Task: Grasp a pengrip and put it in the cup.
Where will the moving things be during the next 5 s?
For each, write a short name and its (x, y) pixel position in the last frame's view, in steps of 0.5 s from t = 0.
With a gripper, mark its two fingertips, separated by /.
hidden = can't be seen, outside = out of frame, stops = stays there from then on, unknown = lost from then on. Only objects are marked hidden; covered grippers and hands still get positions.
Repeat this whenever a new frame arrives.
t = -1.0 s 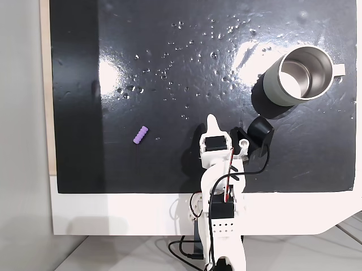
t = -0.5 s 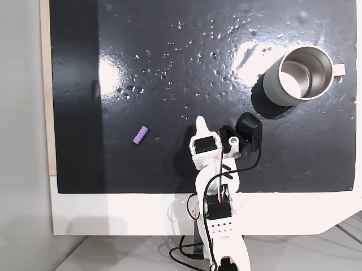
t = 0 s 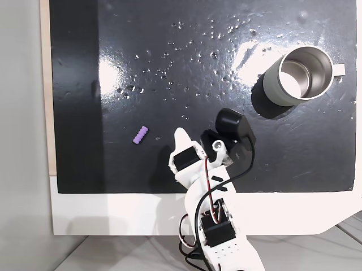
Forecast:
purple pen grip: (141, 135) hidden hidden hidden hidden hidden hidden hidden hidden hidden (306, 80)
gripper: (182, 127)/(182, 127) (152, 131)/(139, 122) (148, 143)/(133, 134) (146, 134)/(131, 125) (147, 132)/(134, 124) (145, 131)/(144, 130) (165, 129)/(164, 128) (241, 124)/(241, 124) (321, 106)/(321, 105) (323, 79)/(323, 79) (323, 75)/(320, 54)

